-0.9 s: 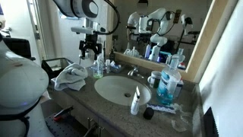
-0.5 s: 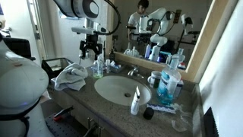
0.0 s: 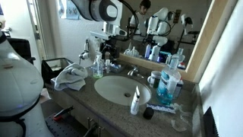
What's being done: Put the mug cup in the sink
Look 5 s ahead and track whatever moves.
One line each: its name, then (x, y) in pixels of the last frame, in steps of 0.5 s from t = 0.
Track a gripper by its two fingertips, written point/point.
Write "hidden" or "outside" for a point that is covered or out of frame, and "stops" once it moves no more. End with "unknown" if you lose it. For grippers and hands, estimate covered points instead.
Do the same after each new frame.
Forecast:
white mug with green print: (155, 80) (155, 80) (155, 80) (155, 80) (155, 80) (155, 80) (155, 80) (155, 79) (155, 79) (154, 74) (147, 73)
gripper: (113, 64)/(103, 59) (137, 70)/(129, 65) (145, 75)/(138, 69) (147, 78)/(141, 72) (147, 81)/(141, 76) (150, 81)/(144, 76) (153, 82)/(150, 79) (152, 81)/(151, 81) (151, 80)/(150, 80) (148, 75)/(148, 74) (141, 74)/(141, 74)

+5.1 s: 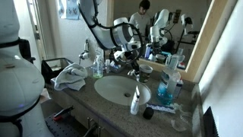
white mug with green print: (145, 73) (132, 80) (125, 85) (123, 86) (126, 86) (127, 87) stops
gripper: (138, 75)/(137, 74) (124, 80)/(124, 80) (117, 85)/(117, 84) (116, 86)/(116, 86) (120, 86)/(120, 86) (122, 88)/(122, 87) (125, 89)/(124, 88) (125, 89)/(123, 86) (126, 89)/(123, 83) (128, 84)/(125, 79) (132, 77)/(127, 71)

